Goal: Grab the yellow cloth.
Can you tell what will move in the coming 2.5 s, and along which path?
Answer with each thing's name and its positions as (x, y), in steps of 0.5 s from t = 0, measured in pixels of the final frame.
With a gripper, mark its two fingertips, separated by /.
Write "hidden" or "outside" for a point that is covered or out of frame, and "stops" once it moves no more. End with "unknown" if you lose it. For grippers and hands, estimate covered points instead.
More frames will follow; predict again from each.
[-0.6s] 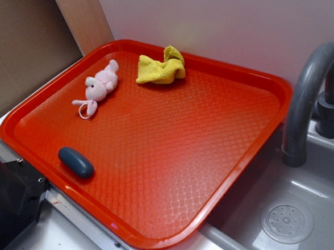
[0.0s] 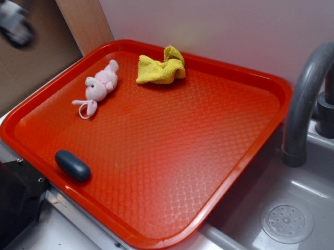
yellow cloth: (162, 69) (162, 68) (165, 66) (166, 63) (161, 57) (128, 49)
black robot gripper: (0, 26)/(23, 44) (99, 59)/(143, 85) (119, 65)/(156, 88) (135, 68)/(164, 88) (131, 63)/(149, 76) (91, 42)/(104, 47)

